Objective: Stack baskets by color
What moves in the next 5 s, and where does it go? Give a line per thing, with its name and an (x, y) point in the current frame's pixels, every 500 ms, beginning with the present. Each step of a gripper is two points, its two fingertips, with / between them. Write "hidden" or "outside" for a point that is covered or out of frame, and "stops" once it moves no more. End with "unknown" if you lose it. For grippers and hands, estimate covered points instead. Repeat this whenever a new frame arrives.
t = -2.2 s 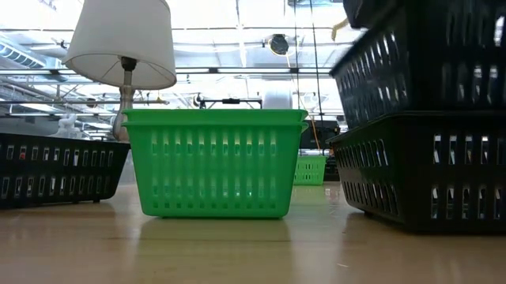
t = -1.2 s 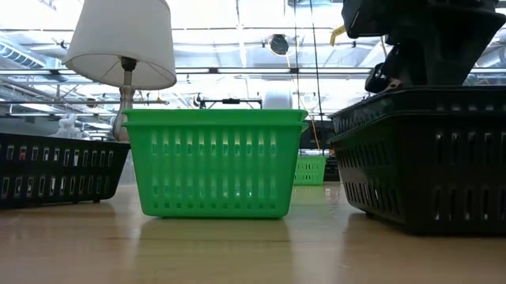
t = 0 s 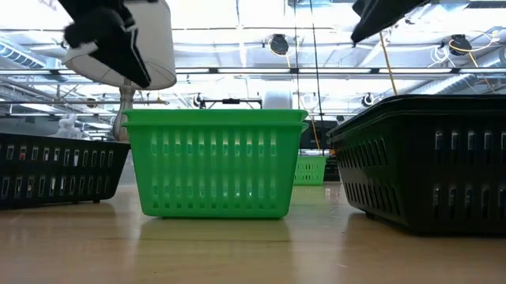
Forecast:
clear plastic bin: (172, 159) (172, 159) (172, 159) (172, 159) (171, 159) (181, 147) (217, 117) (265, 89) (291, 88) (299, 101) (303, 103)
robot's left gripper: (150, 84)/(149, 88) (161, 122)/(169, 125) (161, 133)/(174, 137) (161, 134)/(174, 137) (158, 160)/(165, 165) (173, 160)/(173, 160) (223, 86)/(223, 86) (244, 100)/(244, 100) (260, 114)/(259, 115) (263, 118)/(262, 118) (263, 117)/(262, 118)
robot's right gripper: (358, 39)/(351, 45) (361, 45)/(354, 50) (379, 53)/(370, 58) (376, 50)/(367, 55) (374, 48)/(365, 54) (360, 45)/(353, 49) (336, 32)/(333, 36) outside (272, 48)/(272, 51) (269, 55)/(267, 57) (270, 93)/(267, 92)

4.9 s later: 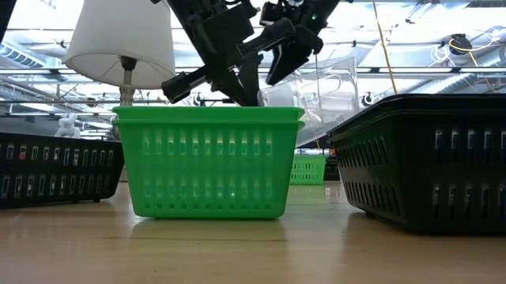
clear plastic bin: (301, 103) (308, 103) (347, 55) (387, 16) (413, 2) hidden hidden hidden hidden hidden hidden
robot's left gripper: (263, 118)/(262, 118) (272, 110)/(269, 112) (305, 54)/(291, 79) (290, 33)/(280, 61) (267, 37)/(262, 51) (258, 47)/(254, 57) (259, 51)/(254, 60) (260, 52)/(255, 61) (260, 54)/(255, 63) (262, 62)/(258, 70) (262, 62)/(258, 69)
robot's right gripper: (270, 89)/(268, 88) (274, 97)/(274, 96) (306, 71)/(306, 71) (366, 11)/(366, 11) outside outside outside outside outside outside outside

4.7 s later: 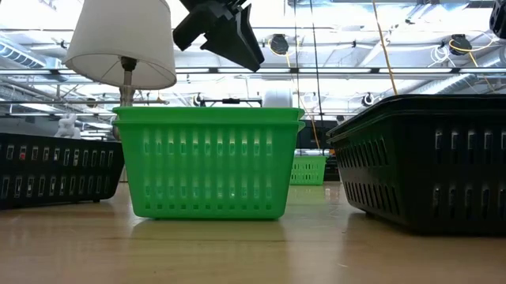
robot's left gripper: (262, 62)/(258, 69) (262, 62)/(258, 69) (262, 62)/(258, 69) (253, 74)/(249, 81) (215, 109)/(211, 110) (124, 111)/(114, 111) outside outside outside outside (36, 138)/(22, 140)
robot's right gripper: outside outside outside (411, 28)/(409, 33) (366, 85)/(366, 86) (362, 82)/(361, 84) (364, 82)/(362, 85) (358, 67)/(355, 70) (358, 67)/(355, 70) (358, 68)/(356, 71) (360, 72)/(357, 74)

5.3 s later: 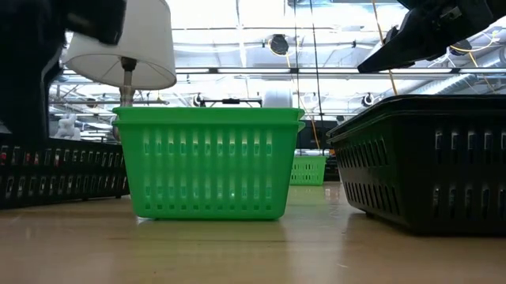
black slotted basket: (55, 170) (56, 125) (86, 70) (218, 18) (339, 21) (417, 36) (423, 69) (424, 100) (428, 130) (430, 148) (430, 148)
robot's left gripper: (42, 152)/(37, 154) (15, 153)/(14, 153) (31, 66)/(30, 66) (198, 17)/(198, 17) outside outside (452, 2)/(455, 0) (430, 48)/(449, 35) (382, 15)/outside (288, 64)/(290, 65) (241, 86)/(242, 86)
robot's right gripper: (360, 72)/(357, 74) (360, 72)/(357, 74) (361, 72)/(358, 74) (375, 61)/(372, 65) (395, 78)/(393, 81) (397, 76)/(395, 80) (397, 75)/(395, 79) (396, 74)/(394, 78) (396, 74)/(394, 77) (382, 89)/(382, 90) (325, 106)/(327, 106)

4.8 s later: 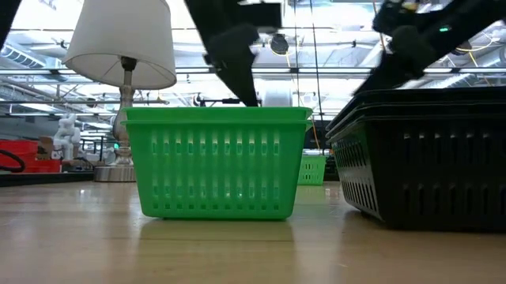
nested pair of green baskets: (217, 161) (217, 161) (217, 161) (217, 161) (217, 161) (217, 161) (217, 161) (217, 161) (217, 161) (217, 161) (206, 160)
green slotted basket: (307, 170) (309, 169) (311, 167) (299, 155) (292, 115) (280, 89) (258, 83) (245, 84) (248, 94) (251, 102) (300, 168)
robot's left gripper: (256, 108)/(257, 109) (217, 64)/(218, 62) (209, 79)/(209, 76) (213, 75)/(213, 73) (232, 51)/(233, 47) (242, 33)/(245, 27) (249, 25)/(255, 15) (239, 56)/(239, 55) (231, 70)/(230, 71) (227, 76)/(225, 77) (225, 82)/(225, 83)
robot's right gripper: (353, 100)/(354, 100) (311, 136)/(314, 135) (308, 167)/(311, 163) (306, 166)/(306, 166) (301, 112)/(301, 112) (314, 81)/(314, 82) (283, 82)/(283, 82) (266, 86)/(266, 87) (266, 87)/(266, 87) (259, 73)/(259, 74) (271, 88)/(271, 88)

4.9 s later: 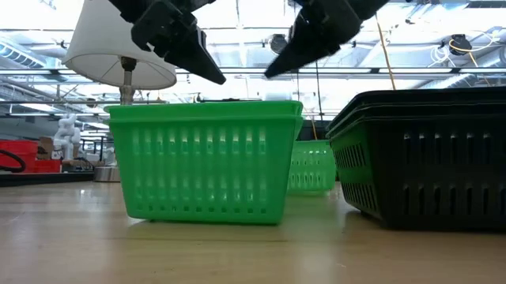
green slotted basket: (300, 167) (297, 170) (297, 170) (297, 170) (300, 153) (298, 132) (288, 115) (277, 96) (254, 54) (229, 17) (197, 32)
robot's left gripper: (225, 82)/(224, 82) (226, 82)/(225, 82) (231, 77)/(230, 76) (235, 72)/(234, 72) (237, 74)/(236, 73) (245, 61)/(241, 62) (270, 76)/(263, 82) (262, 92)/(261, 93) (250, 66)/(250, 66) outside outside
robot's right gripper: (265, 81)/(265, 81) (304, 109)/(300, 114) (319, 141)/(311, 142) (344, 155)/(325, 149) (328, 162)/(326, 161) (311, 107)/(310, 106) (314, 104)/(313, 103) (314, 102)/(309, 98) (314, 23)/(303, 17) outside outside

